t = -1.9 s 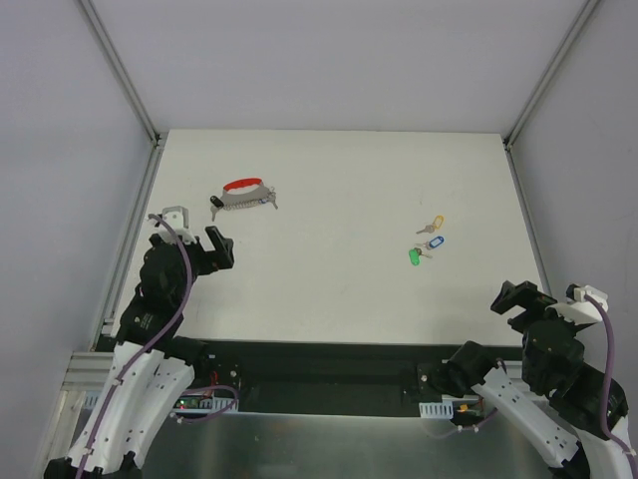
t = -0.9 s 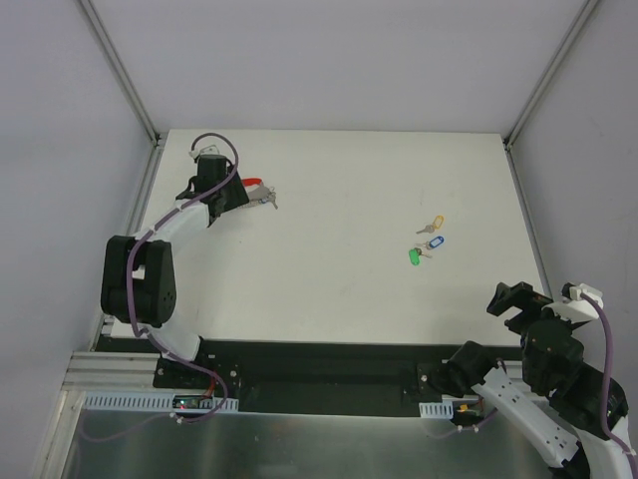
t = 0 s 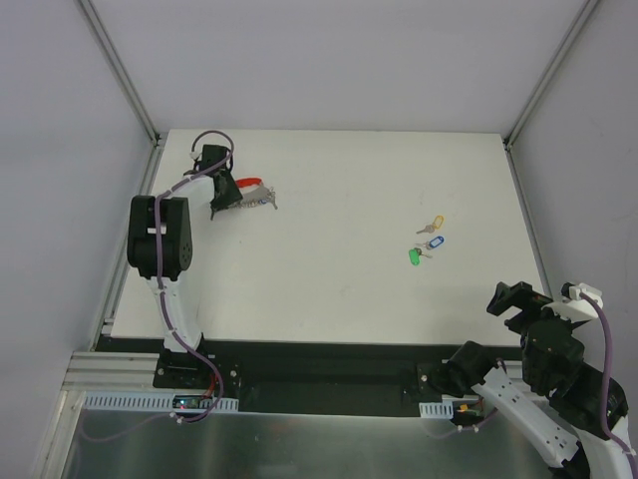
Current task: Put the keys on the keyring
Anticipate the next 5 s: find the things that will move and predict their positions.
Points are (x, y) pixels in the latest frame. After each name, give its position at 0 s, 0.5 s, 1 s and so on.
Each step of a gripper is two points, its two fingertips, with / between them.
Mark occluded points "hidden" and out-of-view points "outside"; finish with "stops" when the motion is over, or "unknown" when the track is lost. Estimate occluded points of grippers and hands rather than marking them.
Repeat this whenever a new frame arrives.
metal keyring holder with red handle: (244, 195) (255, 196) (280, 236) (295, 267) (296, 270) (296, 270) (296, 270) (296, 270) (296, 270) (290, 271) (295, 280)
robot's left gripper: (228, 205)/(237, 200) (241, 208)/(242, 208) (268, 254)/(268, 254) (283, 294)/(300, 295) (280, 297)/(307, 300) (300, 285)/(325, 290) (314, 257)/(332, 271) (322, 274)/(327, 284) (322, 276)/(324, 280) (310, 274)/(310, 274) (316, 287)/(317, 289)
robot's right gripper: (503, 283)/(542, 300) (503, 283)/(542, 300) (501, 283)/(540, 300) (493, 283)/(533, 296) (491, 282)/(530, 295) stops

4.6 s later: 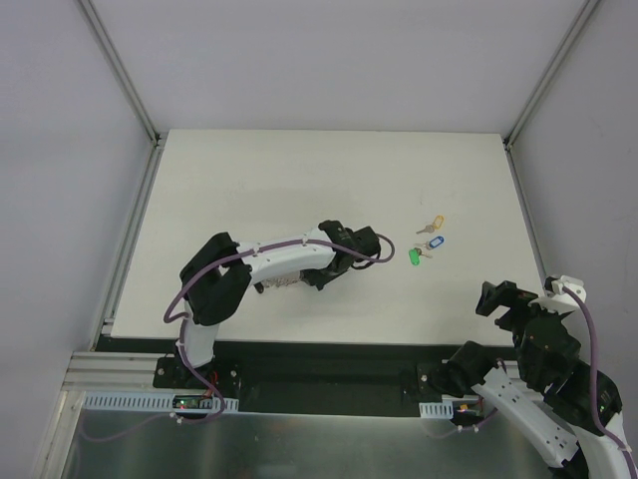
metal keyring holder with red handle: (288, 271) (297, 283) (295, 283) (295, 283) (295, 283) (295, 283) (300, 282) (312, 277) (324, 273) (348, 284) (334, 286)
robot's left gripper: (304, 277)/(304, 277) (322, 286)/(324, 289) (318, 249)/(331, 267) (241, 227)/(273, 242) (232, 223)/(268, 236) (232, 222)/(268, 234) (232, 222)/(269, 234) (236, 223)/(272, 235) (267, 227)/(295, 250) (306, 237)/(314, 274) (322, 250)/(322, 269)
robot's right gripper: (488, 282)/(528, 294) (485, 282)/(525, 292) (447, 276)/(488, 269) (367, 276)/(393, 263) (329, 284)/(338, 281) (321, 292)/(326, 291) (323, 295)/(324, 295) (323, 270)/(323, 270) (336, 254)/(336, 254) (345, 259)/(345, 259) (336, 269)/(336, 269)

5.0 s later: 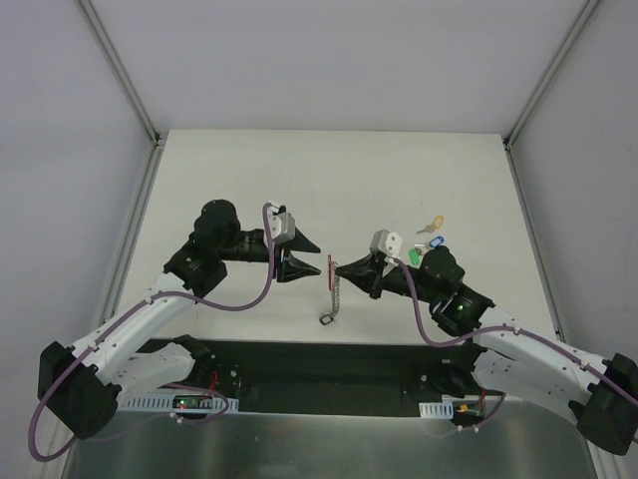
metal keyring holder with red handle: (333, 286) (324, 279) (326, 282) (333, 282) (335, 281) (331, 284) (328, 279) (317, 262) (308, 255) (304, 251) (302, 251)
robot's left gripper: (321, 251)/(322, 269) (323, 255)/(323, 265) (327, 258)/(327, 266) (329, 259)/(329, 263) (330, 265)/(330, 266) (330, 270)/(330, 270) (328, 265)/(328, 266) (314, 243)/(314, 243) (305, 237)/(305, 237) (301, 234)/(302, 234) (300, 233)/(300, 234)
robot's right gripper: (335, 270)/(336, 269) (332, 266)/(332, 266) (331, 261)/(331, 261) (331, 260)/(331, 260) (330, 260)/(330, 260) (325, 271)/(335, 247) (369, 235)/(400, 218) (412, 247)/(440, 252) (407, 254)/(432, 258) (404, 249)/(429, 251) (404, 253)/(422, 254)

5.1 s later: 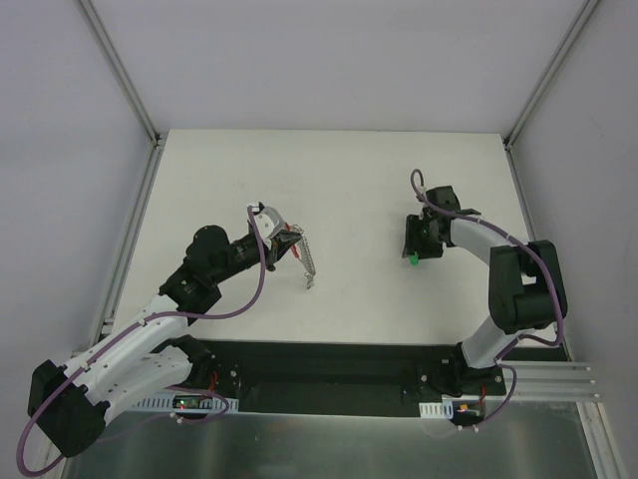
key with green tag: (417, 255) hidden (412, 254) (412, 254) (411, 254) (408, 253) (404, 253) (399, 252) stops
robot's right gripper: (404, 254)/(418, 256) (400, 266)/(404, 265) (407, 252)/(430, 253) (406, 243)/(431, 246) (404, 249)/(427, 251) (397, 254)/(415, 255) (386, 259)/(396, 259) (407, 240)/(413, 241) (403, 244)/(408, 245) stops

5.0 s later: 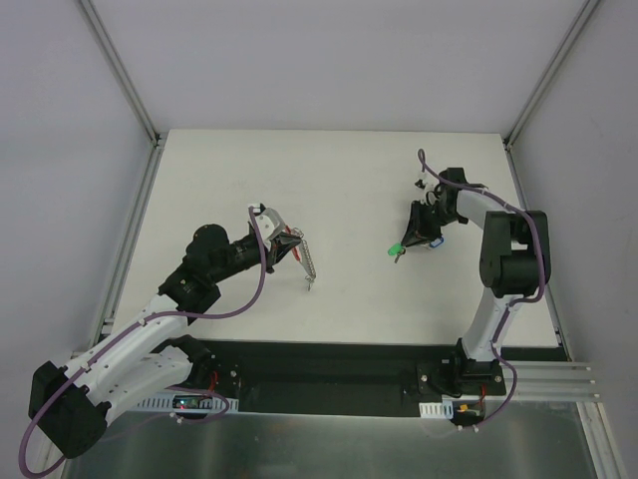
key with green tag: (398, 251) (391, 252) (377, 256) (343, 275) (347, 291) (379, 286) (384, 288) (368, 285) stops
robot's right gripper: (403, 243)/(406, 244) (403, 246)/(403, 246) (387, 245)/(387, 245) (346, 268)/(346, 268) (354, 288)/(354, 288) (386, 275)/(387, 275) (385, 278)/(385, 278) (361, 275)/(368, 266) (367, 270)/(381, 262) (368, 275)/(375, 273) (368, 279)/(371, 277)

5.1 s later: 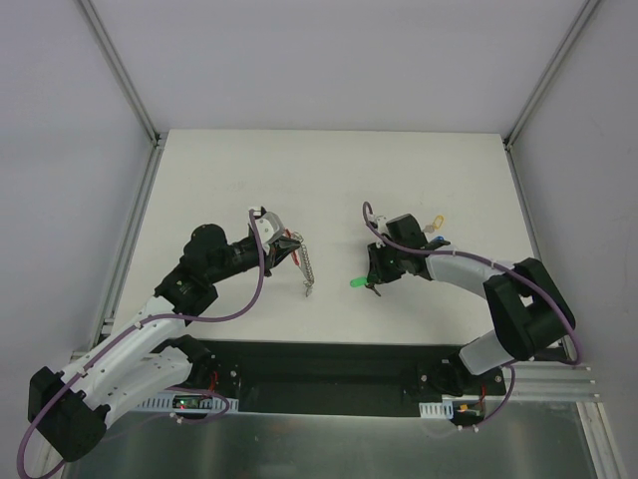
metal keyring holder with red handle: (302, 258) (303, 258) (303, 258) (303, 259) (313, 265) (320, 276) (318, 283) stops
key with green tag: (364, 284) (363, 284) (362, 282) (359, 265) (358, 260) (354, 260) (338, 277) (332, 278) (332, 275) stops
robot's left gripper: (300, 241)/(300, 242) (300, 242)/(301, 242) (300, 242)/(301, 242) (301, 243)/(302, 243) (315, 253)/(315, 253) (320, 263)/(320, 263) (318, 271)/(318, 271) stops
robot's right gripper: (368, 279)/(371, 278) (367, 280)/(369, 279) (368, 279)/(368, 279) (364, 261)/(364, 261) (372, 242)/(372, 241) (355, 255)/(355, 255) (334, 272)/(334, 272) (329, 277)/(329, 277) (332, 274)/(332, 273) stops

